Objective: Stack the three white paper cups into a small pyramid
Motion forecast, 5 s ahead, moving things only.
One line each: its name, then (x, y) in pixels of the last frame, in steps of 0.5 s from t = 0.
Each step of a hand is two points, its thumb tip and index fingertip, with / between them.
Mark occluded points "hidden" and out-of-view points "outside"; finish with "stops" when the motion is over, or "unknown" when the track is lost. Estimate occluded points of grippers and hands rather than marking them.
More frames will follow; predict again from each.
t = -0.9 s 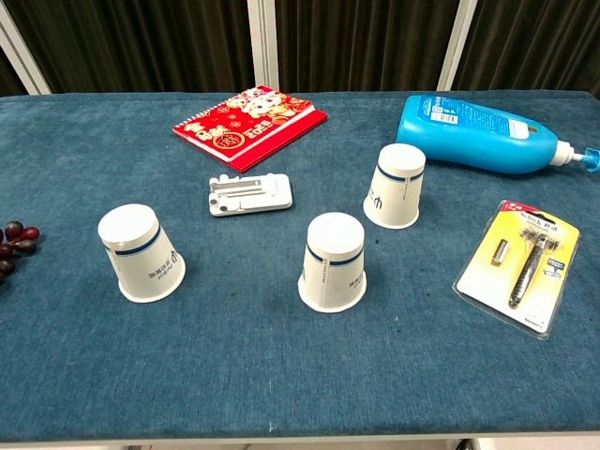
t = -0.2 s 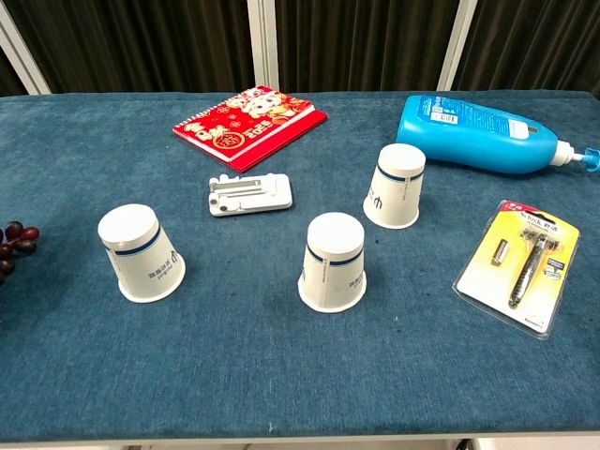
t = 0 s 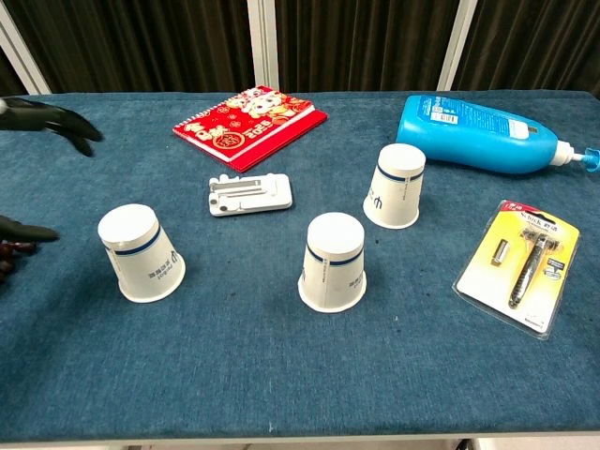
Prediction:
white paper cup: (142, 253) (142, 253) (144, 252) (196, 248) (262, 254) stops
white paper cup: (395, 187) (395, 187) (395, 187) (395, 187) (395, 187) (395, 187) (395, 187) (395, 187) (397, 166) (341, 150) (292, 185)
left robot hand: (57, 235)/(101, 138) (103, 267)/(140, 191) (131, 268)/(147, 208) (184, 264)/(198, 202) (255, 270)/(268, 205) (203, 235)/(216, 163) (113, 204)/(123, 129) (17, 187)/(20, 114) outside outside outside
right robot hand: outside outside outside outside outside outside (512, 182)/(466, 103) (422, 184)/(384, 135) (418, 162)/(387, 123) (373, 142)/(326, 93) (318, 175)/(263, 130)

